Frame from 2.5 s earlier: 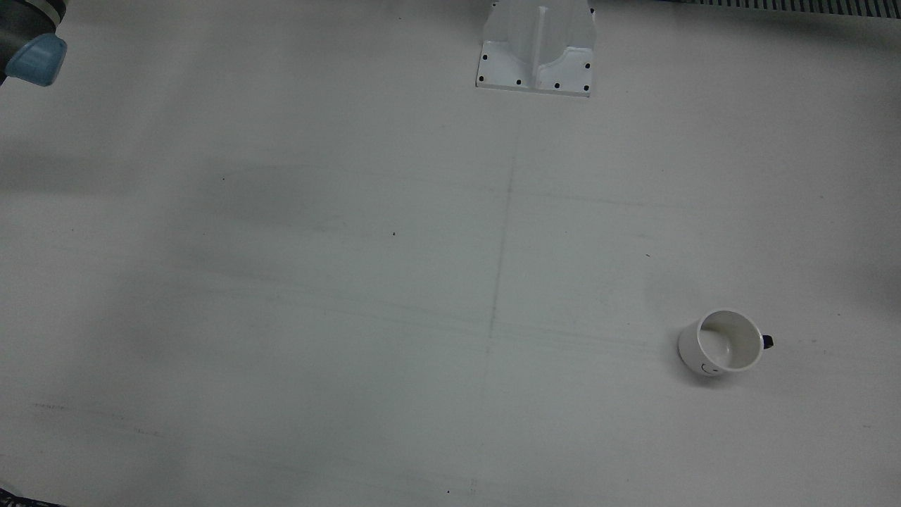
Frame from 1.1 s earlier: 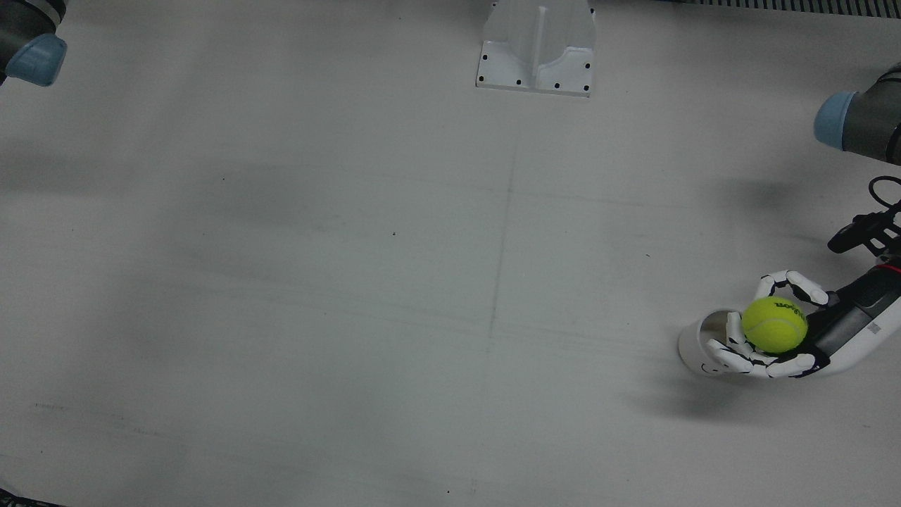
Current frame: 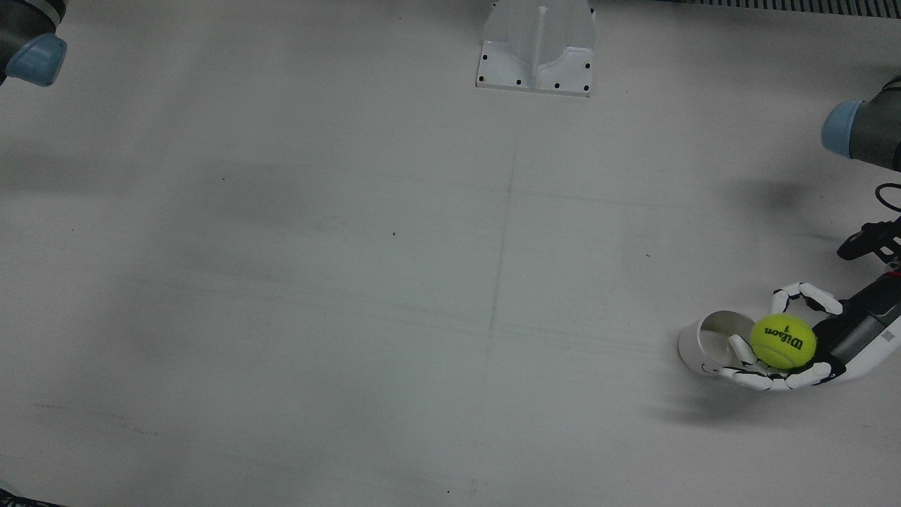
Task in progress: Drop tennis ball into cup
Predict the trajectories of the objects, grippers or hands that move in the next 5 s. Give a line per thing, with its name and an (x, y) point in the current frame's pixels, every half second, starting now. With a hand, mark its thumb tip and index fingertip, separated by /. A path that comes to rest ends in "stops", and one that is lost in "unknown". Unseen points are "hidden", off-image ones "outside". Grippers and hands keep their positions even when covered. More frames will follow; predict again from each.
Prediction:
yellow tennis ball: (783, 342) (783, 345) (783, 347) (785, 347) (789, 346) (793, 345) (793, 346) (793, 347) (798, 349) (805, 349) (813, 350)
five-fingered robot hand: (776, 317)/(718, 370) (778, 319)/(720, 372) (781, 321)/(723, 374) (786, 320)/(731, 371) (794, 319)/(741, 366) (801, 319)/(752, 362) (803, 320)/(755, 361) (804, 322)/(755, 362) (805, 323)/(758, 361) (806, 325)/(762, 359) (808, 326)/(766, 357)

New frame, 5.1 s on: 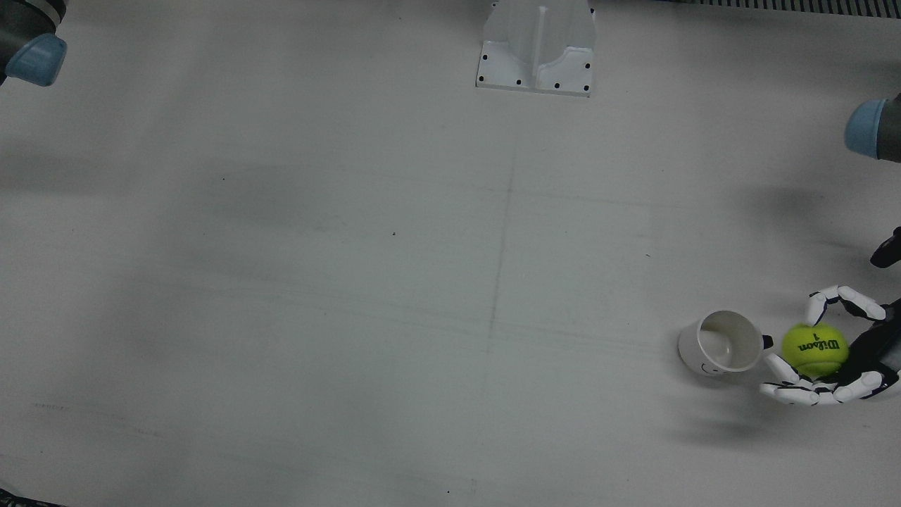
yellow tennis ball: (815, 351) (792, 347) (768, 343) (751, 340) (754, 336) (757, 332) (747, 337) (737, 342) (729, 345) (723, 348) (719, 349)
five-fingered robot hand: (808, 327)/(767, 356) (786, 322)/(742, 362) (764, 317)/(717, 368) (748, 314)/(698, 369) (748, 313)/(698, 358) (748, 311)/(698, 347) (755, 319)/(707, 349) (762, 327)/(716, 351) outside outside outside

